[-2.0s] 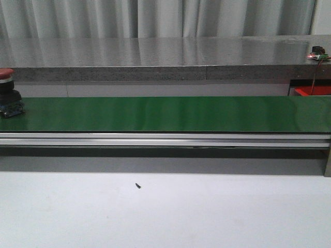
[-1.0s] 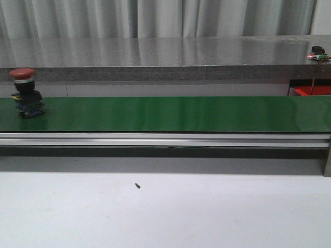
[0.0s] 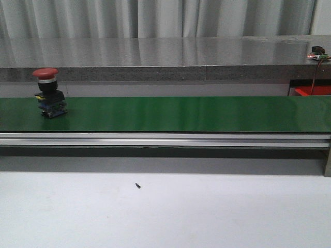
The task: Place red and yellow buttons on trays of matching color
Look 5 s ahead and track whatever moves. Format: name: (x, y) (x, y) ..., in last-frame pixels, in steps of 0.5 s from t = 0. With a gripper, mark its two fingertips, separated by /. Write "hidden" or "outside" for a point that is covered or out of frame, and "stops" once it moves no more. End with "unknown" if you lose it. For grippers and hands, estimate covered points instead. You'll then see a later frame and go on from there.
red mushroom push button: (50, 92) (59, 92) (69, 92) (81, 92) (93, 92) (103, 92) (115, 92) (126, 92) (137, 92) (148, 92) (159, 92)
yellow mushroom push button: hidden hidden hidden (1, 96) (4, 92) (12, 92) (22, 92) (33, 92) (43, 92) (54, 92) (65, 92)
robot's right gripper: outside outside outside outside outside outside outside (246, 3)/(246, 3) (152, 26)/(182, 30) (144, 69)/(174, 67) (145, 85)/(173, 80)

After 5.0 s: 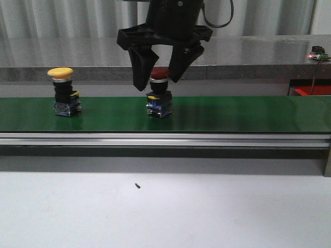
red mushroom push button: (159, 92) (165, 91) (259, 23) hidden hidden hidden hidden hidden hidden hidden hidden
yellow mushroom push button: (65, 92) (76, 92) (86, 92) (97, 92) (108, 92) (120, 92) (131, 92) (144, 92) (157, 92) (169, 92) (180, 92)
robot's right gripper: (145, 85)/(173, 80) (153, 85)/(170, 82) outside outside outside outside outside outside outside outside (310, 11)/(326, 12)

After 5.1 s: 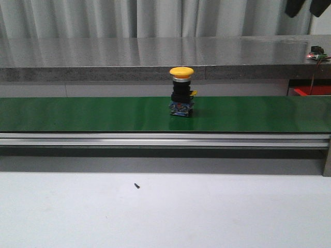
yellow mushroom push button: (182, 92) (193, 92) (205, 91) (214, 90) (219, 85) (248, 52) hidden hidden hidden hidden hidden
robot's right gripper: (292, 14)/(315, 14) (228, 18)/(250, 17) (216, 59)/(232, 56) (212, 89)/(225, 85) (214, 83)/(226, 81) (260, 48)/(278, 46) outside outside stops

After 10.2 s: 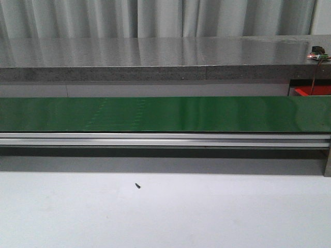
red mushroom push button: hidden hidden hidden hidden hidden hidden hidden hidden (1, 95) (5, 91) (13, 90)

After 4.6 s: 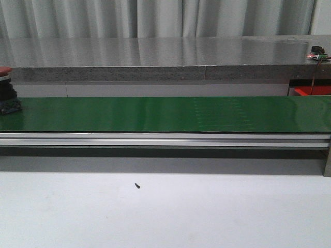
red mushroom push button: (6, 90) (15, 90) (25, 90) (36, 90) (46, 90) (56, 90) (67, 90) (79, 90) (90, 90) (102, 90) (109, 90)

